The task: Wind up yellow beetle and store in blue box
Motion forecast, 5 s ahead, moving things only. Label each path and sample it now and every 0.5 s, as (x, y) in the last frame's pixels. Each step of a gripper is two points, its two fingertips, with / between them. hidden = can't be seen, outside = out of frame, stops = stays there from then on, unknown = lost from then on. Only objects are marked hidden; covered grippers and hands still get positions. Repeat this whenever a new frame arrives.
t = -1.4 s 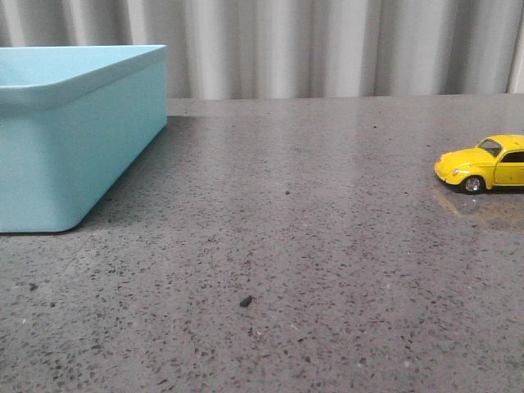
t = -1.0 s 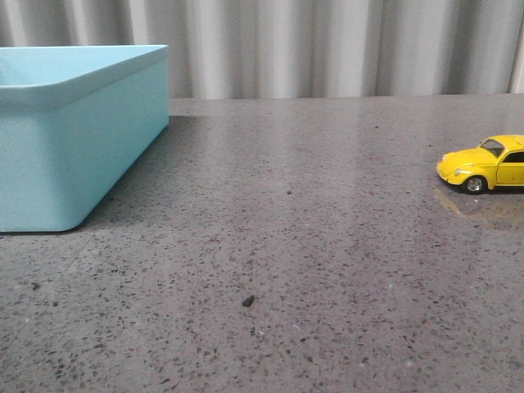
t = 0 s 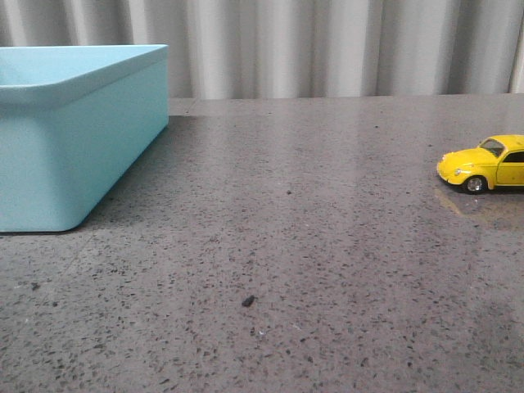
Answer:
yellow toy beetle car: (501, 165) (501, 165) (499, 164) (503, 163) (513, 163) (522, 163) (458, 165) (326, 170) (273, 173) stops

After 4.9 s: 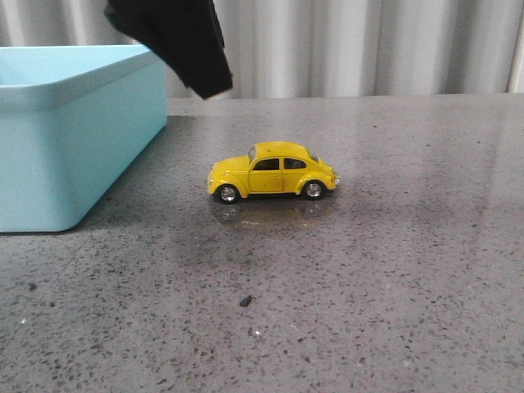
yellow toy beetle car: (273, 173) (273, 173) (273, 173) (273, 173) (273, 169) (291, 106) hidden hidden (10, 29) hidden hidden
left gripper: (217, 93)/(215, 84) (235, 135)/(231, 121) (270, 150)/(264, 136) (280, 183)/(274, 164) (278, 190)/(273, 173) (294, 121)/(289, 110) outside outside (8, 66)/(19, 58) (2, 153)/(21, 142) (2, 156)/(31, 139)

